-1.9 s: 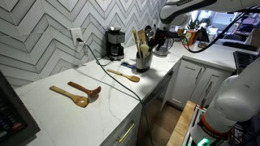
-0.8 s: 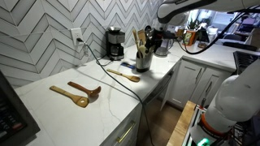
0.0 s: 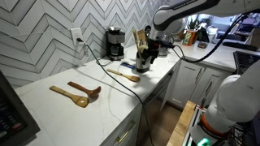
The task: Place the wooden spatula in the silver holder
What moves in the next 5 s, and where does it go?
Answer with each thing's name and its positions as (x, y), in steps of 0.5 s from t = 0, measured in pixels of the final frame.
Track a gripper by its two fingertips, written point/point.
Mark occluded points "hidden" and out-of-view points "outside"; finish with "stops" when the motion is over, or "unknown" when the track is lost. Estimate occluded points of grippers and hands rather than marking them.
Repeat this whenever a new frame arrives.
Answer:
gripper: (151, 64)/(144, 65) (148, 69)/(141, 71) (144, 73)/(139, 77) (142, 74)/(137, 79) (139, 77)/(135, 82) (138, 78)/(134, 82) (138, 74)/(135, 78) (139, 66)/(135, 71) (133, 69)/(127, 74) (128, 71)/(122, 77) (125, 74)/(121, 78)

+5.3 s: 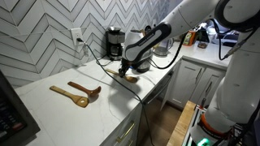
light wooden spatula with rounded head: (123, 76) (124, 75) (131, 65) (145, 50) (149, 44) (154, 34) (156, 32) (154, 34) (152, 38) (150, 45) (148, 51)
gripper: (123, 75)/(121, 77) (124, 75)/(122, 76) (132, 65)/(130, 66) (147, 47)/(146, 49) (149, 44)/(148, 46) (155, 32)/(155, 35) (156, 30)/(157, 32) (155, 28)/(157, 30) (151, 29)/(153, 30) (145, 34)/(148, 35) (144, 36)/(149, 37)

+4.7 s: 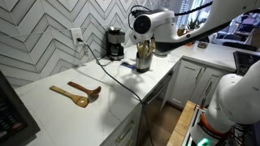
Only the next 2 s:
light wooden spatula with rounded head: (149, 48) (148, 52) stops
gripper: (145, 36)/(148, 37) (143, 35)/(150, 37) (144, 28)/(155, 34) (154, 23)/(163, 30) (157, 25)/(165, 32)

